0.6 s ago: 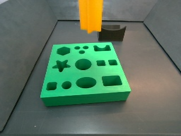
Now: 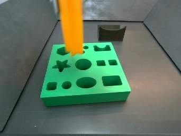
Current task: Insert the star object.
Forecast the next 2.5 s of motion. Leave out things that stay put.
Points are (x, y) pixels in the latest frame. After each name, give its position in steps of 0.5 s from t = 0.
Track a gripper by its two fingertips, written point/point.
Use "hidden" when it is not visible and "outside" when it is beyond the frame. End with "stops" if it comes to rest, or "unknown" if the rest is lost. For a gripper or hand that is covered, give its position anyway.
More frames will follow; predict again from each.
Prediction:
orange star peg: (72, 26) (65, 31) (58, 37) (53, 41) (55, 42) (57, 42)
robot gripper: (57, 16)/(83, 14) (51, 23)/(76, 20) (44, 29)/(68, 26) (39, 35)/(63, 31) (42, 35)/(65, 32) (44, 36)/(67, 32)

